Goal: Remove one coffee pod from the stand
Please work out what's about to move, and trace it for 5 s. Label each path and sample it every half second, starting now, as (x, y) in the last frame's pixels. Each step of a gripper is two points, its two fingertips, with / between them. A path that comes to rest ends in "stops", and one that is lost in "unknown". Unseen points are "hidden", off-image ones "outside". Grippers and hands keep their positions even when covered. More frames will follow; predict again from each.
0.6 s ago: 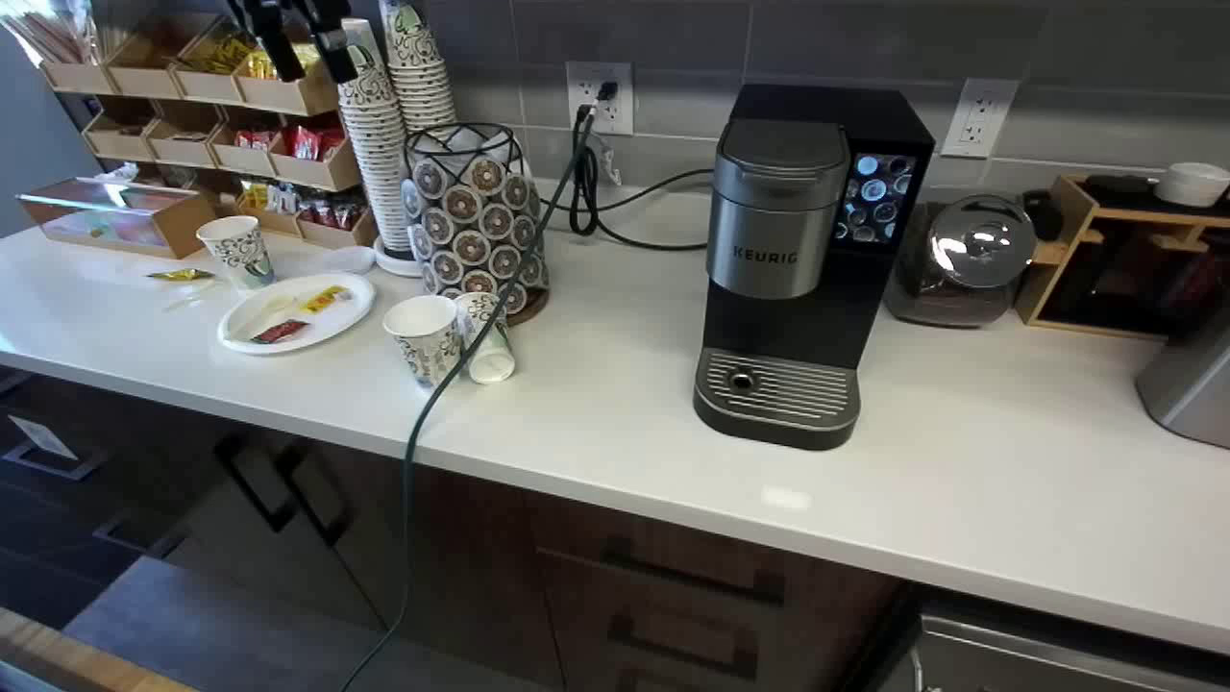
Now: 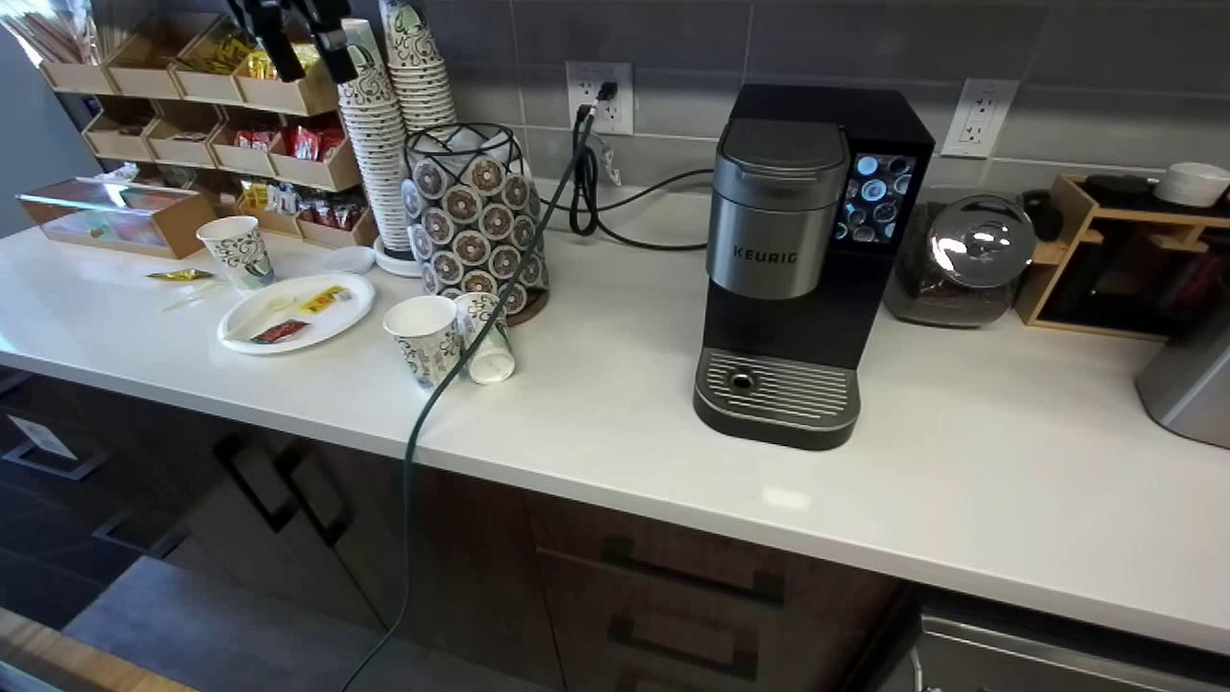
gripper: (345, 81)/(297, 80) (368, 99)/(322, 77) (375, 149)/(333, 111) (392, 128)/(347, 93) (396, 156)/(344, 129) (412, 142)/(358, 121) (410, 162)/(354, 159) (413, 186)/(358, 180) (425, 178)/(375, 166) (446, 189)/(400, 178) (453, 183)/(409, 172)

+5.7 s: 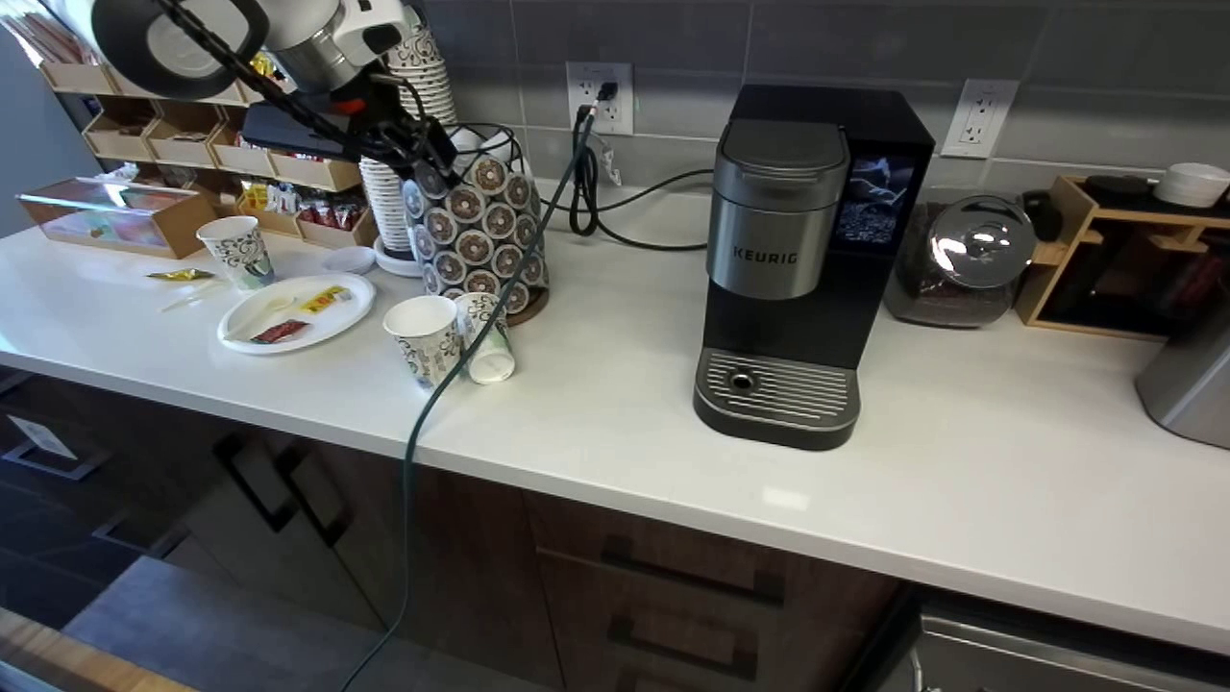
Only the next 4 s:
coffee pod with brown lid: (434, 179) (436, 182) (434, 186) (396, 196) (262, 201) (222, 199) (225, 210) (256, 242) (295, 282)
white coffee pod: (465, 202) (472, 201) (477, 204) (470, 234) (486, 281) (490, 294) stops
gripper: (451, 185)/(410, 178) (445, 180)/(412, 177) (452, 201)/(422, 198) (419, 207)/(384, 203) (274, 215)/(228, 210) (237, 201)/(197, 203) (248, 207)/(210, 210) (265, 261)/(236, 268) (313, 294)/(288, 300)

